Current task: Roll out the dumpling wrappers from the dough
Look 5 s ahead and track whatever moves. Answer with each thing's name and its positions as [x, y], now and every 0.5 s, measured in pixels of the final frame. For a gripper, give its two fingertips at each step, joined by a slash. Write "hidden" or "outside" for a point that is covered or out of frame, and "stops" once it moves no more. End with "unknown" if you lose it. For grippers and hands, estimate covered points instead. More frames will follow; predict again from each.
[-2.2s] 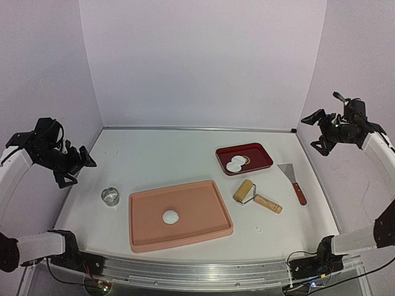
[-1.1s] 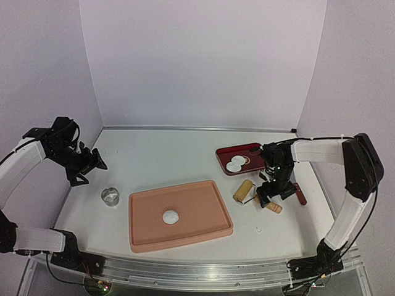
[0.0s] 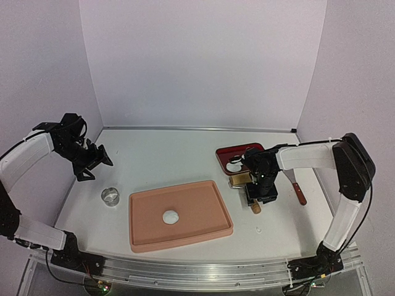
wooden dough roller: [246, 190] [245, 189] [248, 189] [232, 161] [194, 154] [171, 160] [169, 156] [173, 147] [164, 113] [159, 92] [156, 86]
left gripper: [113, 165]/[95, 179] [111, 166]/[94, 180] [110, 167]/[92, 181] [123, 151]/[109, 168] [147, 139]/[136, 157] [164, 146]/[156, 161] [171, 150]/[166, 162] [172, 143]/[169, 152] [161, 108]/[160, 119] [153, 87]/[154, 99] [148, 80]/[150, 93]
right gripper: [249, 205]/[262, 203] [251, 211]/[258, 211] [251, 210]/[260, 210] [239, 183]/[247, 187] [208, 177]/[215, 182] [189, 183]/[197, 187] [185, 175]/[194, 184] [184, 157]/[195, 176] [191, 121]/[201, 141] [191, 94]/[197, 118] [182, 78]/[184, 106]

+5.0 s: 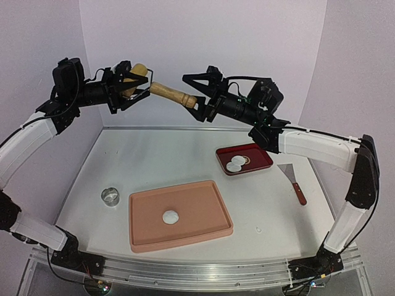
wooden dough roller: [156, 86] [158, 87] [161, 91] [163, 93] [163, 93] [162, 94] [163, 110] [168, 145] [173, 180] [177, 206] [179, 207]
left gripper: [148, 80]/[150, 93] [151, 81]/[152, 94] [155, 85]/[156, 98] [158, 89]/[159, 102] [158, 89]/[159, 102] [157, 90]/[158, 103] [158, 97]/[156, 119] [150, 140]/[145, 156] [143, 184]/[134, 193] [137, 216]/[126, 220] [136, 216]/[128, 219]
right gripper: [183, 78]/[185, 106] [179, 85]/[177, 105] [176, 88]/[175, 105] [175, 88]/[175, 104] [174, 90]/[174, 104] [173, 94]/[173, 105] [174, 109]/[175, 118] [176, 141]/[180, 148] [178, 174]/[184, 178] [179, 199]/[188, 201] [181, 200]/[190, 201]

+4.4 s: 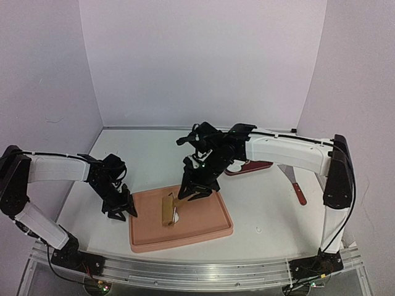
wooden dough roller: [177, 206] [178, 206] [180, 207] [181, 207] [180, 207] [179, 207] [180, 206] [182, 205] [187, 205] [193, 207] [192, 206]
left gripper: [137, 216]/[125, 221] [136, 216]/[127, 219] [135, 216]/[129, 217] [135, 216]/[130, 216] stops
right gripper: [179, 199]/[188, 200] [181, 199]/[189, 201] [182, 200]/[191, 201] [183, 200]/[191, 201] [182, 198]/[191, 200] [181, 198]/[190, 200] [182, 198]/[190, 199] [183, 197]/[192, 198] [187, 197]/[196, 198] [192, 199]/[201, 200] [190, 197]/[199, 198]

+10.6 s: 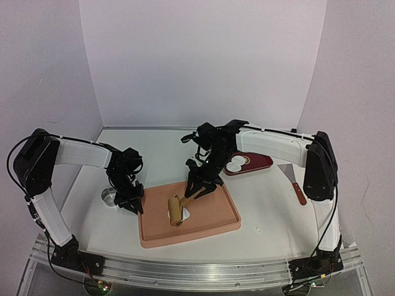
wooden dough roller: [183, 206] [176, 208] [167, 210] [174, 202] [201, 190] [204, 189] [190, 188] [183, 190] [186, 189] [188, 188] [185, 186]
pink tray: [188, 212] [188, 212] [188, 212] [188, 212] [188, 210] [186, 204] [176, 195] [173, 193] stops
white dough piece: [178, 213] [175, 213] [178, 213] [178, 212] [179, 211] [180, 205] [178, 195] [176, 194] stops
left gripper: [143, 213]/[137, 214] [143, 213]/[137, 214] [143, 213]/[137, 215] [144, 207]/[133, 209] [151, 196]/[139, 195] [154, 197]/[149, 195] [145, 207]/[139, 206] [143, 210]/[137, 209] stops
right gripper: [186, 197]/[194, 199] [180, 199]/[188, 202] [170, 200]/[178, 204] [176, 193]/[185, 196] [203, 184]/[212, 186] [205, 183]/[215, 186] [191, 181]/[201, 184] [183, 182]/[192, 186] [186, 180]/[194, 184] [189, 179]/[197, 182] [187, 177]/[195, 181]

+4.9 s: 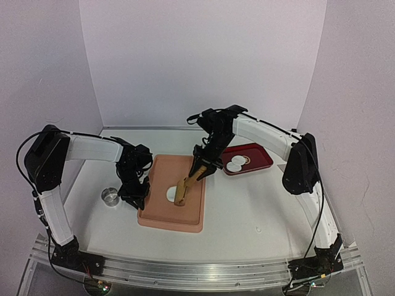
wooden dough roller: [188, 186] [179, 186] [171, 187] [163, 187] [161, 188] [165, 182] [168, 185] [171, 189] [170, 189] [167, 186] [163, 184]
white dough piece: [175, 194] [172, 193] [169, 193] [166, 193] [173, 192] [175, 194] [174, 193] [174, 193] [172, 192] [169, 190] [167, 189]
left gripper: [143, 210]/[138, 209] [143, 210]/[138, 209] [144, 210]/[138, 209] [144, 210]/[138, 209] [144, 210]/[138, 209] [150, 211]/[139, 211] [150, 205]/[141, 204] [150, 197]/[143, 197] [149, 194]/[143, 194] stops
right gripper: [189, 177]/[197, 181] [181, 178]/[189, 182] [174, 179]/[182, 183] [166, 181]/[174, 184] [162, 181]/[170, 184] [168, 174]/[176, 177] [171, 177]/[179, 181] [174, 180]/[182, 184] [174, 180]/[181, 185] [171, 179]/[178, 183] [168, 177]/[176, 181]

